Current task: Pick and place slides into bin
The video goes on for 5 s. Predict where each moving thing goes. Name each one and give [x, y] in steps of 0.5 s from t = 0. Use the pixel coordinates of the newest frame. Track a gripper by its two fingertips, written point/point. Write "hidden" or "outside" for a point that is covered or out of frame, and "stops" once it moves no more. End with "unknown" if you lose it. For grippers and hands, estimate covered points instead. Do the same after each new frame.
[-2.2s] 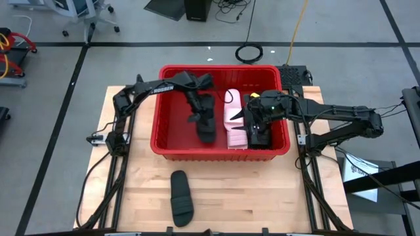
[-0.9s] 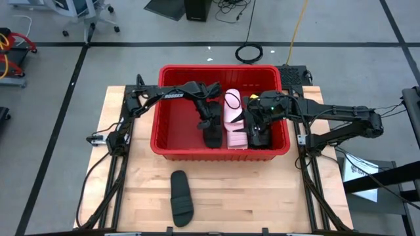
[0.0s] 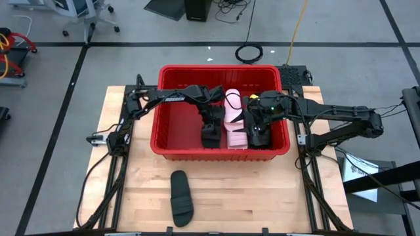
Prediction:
robot's left gripper: [217, 128]/[216, 133] [217, 121]/[216, 128] [220, 104]/[220, 112] [209, 91]/[209, 101] [200, 78]/[202, 88] [191, 86]/[192, 99] [191, 123]/[190, 137] [190, 155]/[188, 167] [188, 173]/[187, 185] [181, 185]/[181, 196] [181, 198]/[181, 209]
robot's right gripper: [233, 129]/[231, 121] [233, 129]/[231, 121] [233, 129]/[231, 121] [232, 128]/[230, 121] [230, 133]/[228, 126] [235, 134]/[234, 127] [243, 144]/[241, 136] [245, 147]/[242, 139] [245, 147]/[242, 139] [246, 151]/[243, 143] [247, 155]/[244, 147]

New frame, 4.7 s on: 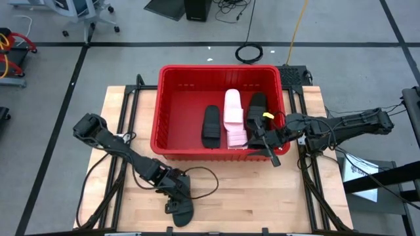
black slide sandal: [182, 199] [182, 199] [183, 200] [188, 205] [194, 204] [190, 166] [186, 128] [183, 97] [192, 84] [201, 84] [208, 97]
robot's left gripper: [182, 192]/[182, 203] [181, 201]/[181, 211] [182, 204]/[181, 207] [185, 215]/[185, 216] [187, 213]/[187, 213] [181, 179]/[181, 179] [180, 142]/[180, 142] [182, 109]/[182, 109] [186, 88]/[186, 88] [200, 93]/[200, 93] [206, 104]/[206, 104]
robot's right gripper: [247, 153]/[244, 145] [247, 155]/[244, 147] [247, 155]/[244, 147] [247, 155]/[243, 147] [247, 155]/[243, 146] [247, 155]/[243, 147] [247, 155]/[243, 147] [243, 146]/[241, 138] [240, 128]/[240, 120] [241, 123]/[241, 116] [241, 123]/[241, 115]

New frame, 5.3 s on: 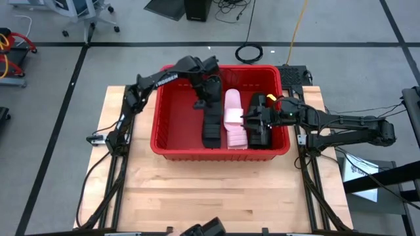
robot's left gripper: [211, 107]/[210, 107] [211, 109]/[211, 109] [211, 109]/[211, 110] [212, 106]/[212, 109] [212, 100]/[212, 104] [214, 94]/[214, 99] [211, 85]/[210, 92] [195, 97]/[193, 105] [191, 116]/[189, 124] [189, 133]/[187, 140] [168, 139]/[165, 147]
robot's right gripper: [241, 123]/[241, 115] [241, 123]/[241, 116] [241, 123]/[241, 116] [241, 123]/[241, 116] [241, 123]/[241, 116] [241, 120]/[241, 113] [241, 119]/[241, 112] [241, 118]/[241, 111] [244, 123]/[243, 117] [246, 127]/[244, 121] [260, 129]/[256, 123]

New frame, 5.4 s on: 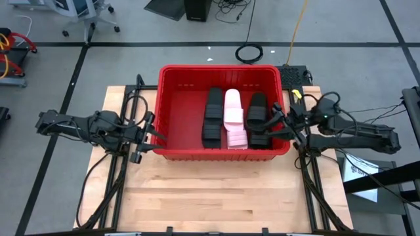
robot's left gripper: [167, 139]/[165, 146] [164, 130]/[162, 138] [157, 125]/[157, 133] [154, 136]/[153, 144] [155, 144]/[153, 152] [158, 141]/[156, 149] [160, 140]/[158, 147] stops
robot's right gripper: [270, 132]/[265, 125] [295, 134]/[289, 127] [308, 135]/[303, 127] [305, 139]/[299, 131] [301, 144]/[296, 136] [279, 134]/[276, 128] [273, 122]/[273, 116] stops

